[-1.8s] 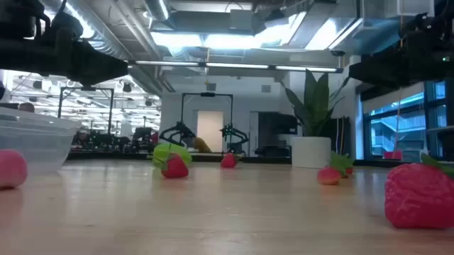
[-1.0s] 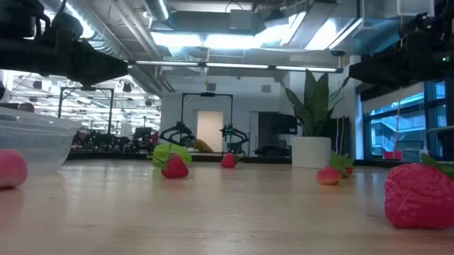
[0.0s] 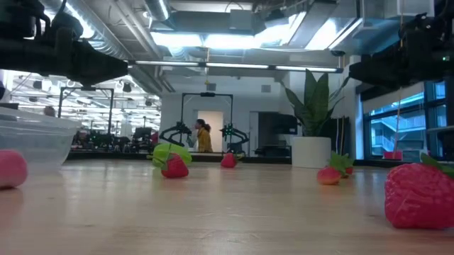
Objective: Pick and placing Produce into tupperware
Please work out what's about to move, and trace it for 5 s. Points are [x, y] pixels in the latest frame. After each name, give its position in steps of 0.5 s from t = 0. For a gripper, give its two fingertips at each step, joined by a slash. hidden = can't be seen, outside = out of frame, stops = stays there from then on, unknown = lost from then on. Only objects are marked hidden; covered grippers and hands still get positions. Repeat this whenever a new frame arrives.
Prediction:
robot's left gripper: [128, 73]/[127, 67] [128, 73]/[127, 67] [128, 60]/[127, 51] [128, 57]/[127, 44] [128, 52]/[126, 39] outside outside [98, 36]/[63, 2] [39, 109]/outside [26, 121]/outside [44, 125]/outside
robot's right gripper: [349, 70]/[348, 75] [349, 54]/[348, 65] [349, 61]/[348, 73] [348, 60]/[348, 72] [348, 59]/[348, 71] [348, 62]/[349, 74] [348, 62]/[349, 74] [348, 63]/[349, 73] [348, 66]/[349, 76] [347, 70]/[349, 79] [347, 70]/[349, 79]

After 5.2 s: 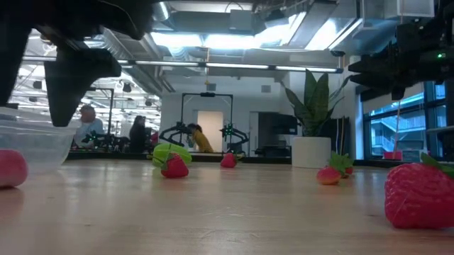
pink toy fruit: [6, 169] [6, 169] [6, 169] [4, 169] [2, 170] [20, 145] [63, 76] [74, 21] [33, 69] hidden hidden
robot's left gripper: [59, 126]/outside [34, 159]/outside [28, 184]/outside [5, 186]/outside outside [30, 159]/[7, 158] [64, 85]/[50, 84] [70, 33]/[64, 27] [28, 83]/[24, 80] outside outside

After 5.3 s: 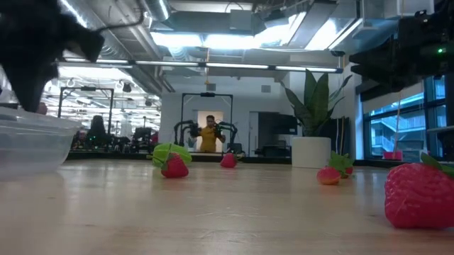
red toy strawberry: [175, 166] [175, 166] [175, 166] [175, 166] [175, 166] [175, 166] [175, 166] [175, 166] [177, 166] [180, 157] [184, 88]
robot's left gripper: [32, 114]/[28, 109] [136, 66]/[134, 39] [175, 68]/[182, 36] [173, 110]/[175, 97] [180, 132]/[178, 123] [177, 149]/[175, 145] [170, 168]/[168, 170] [171, 168]/[170, 170] [171, 168]/[171, 169] [174, 167]/[174, 168] [187, 92]/[189, 87]

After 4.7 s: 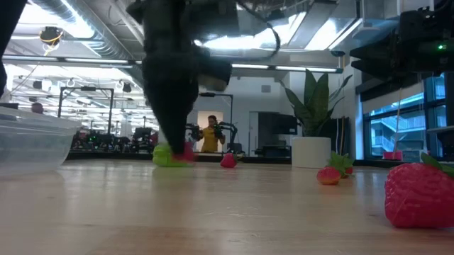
red toy strawberry: [182, 151] [164, 59] [70, 39] [32, 86] [7, 138] [2, 151] [1, 157] [0, 158] hidden hidden hidden
robot's left gripper: [179, 153]/[179, 152] [171, 56]/[174, 48] [47, 35]/[48, 27] [25, 90]/[25, 84] outside outside outside outside outside [86, 65]/[89, 44] [185, 12]/outside
robot's right gripper: [349, 54]/[350, 64] [349, 54]/[350, 64] [349, 53]/[350, 63] [349, 54]/[351, 64] [349, 53]/[351, 63] [349, 52]/[351, 62] [350, 51]/[351, 61] [350, 51]/[351, 61] [350, 51]/[351, 61] [350, 51]/[351, 62] [351, 45]/[352, 57]

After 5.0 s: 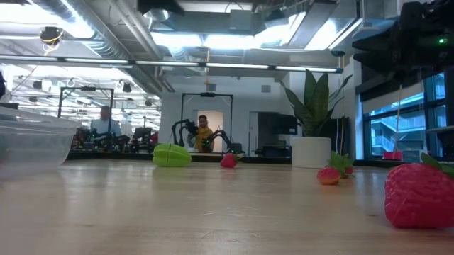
green toy starfruit: [172, 155] [172, 155] [172, 155] [172, 155] [172, 155] [172, 155] [172, 155] [172, 155] [172, 155] [173, 155] [172, 142]
robot's left gripper: [185, 12]/outside [203, 29]/[207, 5] [200, 77]/[208, 69] [197, 77]/[205, 72] [192, 85]/[200, 82] [179, 124]/[187, 124] [172, 148]/[179, 151] [167, 160]/[173, 164] stops

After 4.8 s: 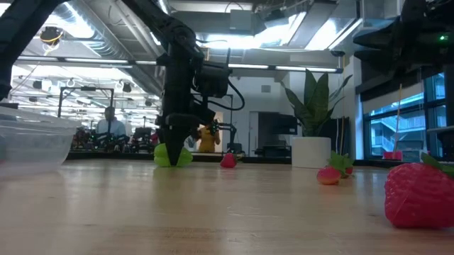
green toy starfruit: [173, 155] [170, 122] [162, 76] [99, 13] [70, 61] [41, 108] [24, 140] [25, 148] [28, 151] stops
robot's left gripper: [169, 160]/[173, 164] [170, 156]/[173, 159] [161, 84]/[163, 79] [94, 30]/[101, 15] [37, 53]/[48, 49] [16, 124]/[30, 125] [5, 142]/[19, 144] [5, 141]/[19, 143] [104, 70]/[114, 58] outside outside
robot's right gripper: [352, 41]/[353, 54] [352, 41]/[353, 54] [353, 40]/[354, 53] [353, 40]/[354, 53] [353, 40]/[353, 53] [353, 40]/[353, 53] [353, 40]/[353, 53] [353, 40]/[353, 53] [355, 28]/[354, 41] [359, 10]/[356, 23] [344, 55]/[332, 62]

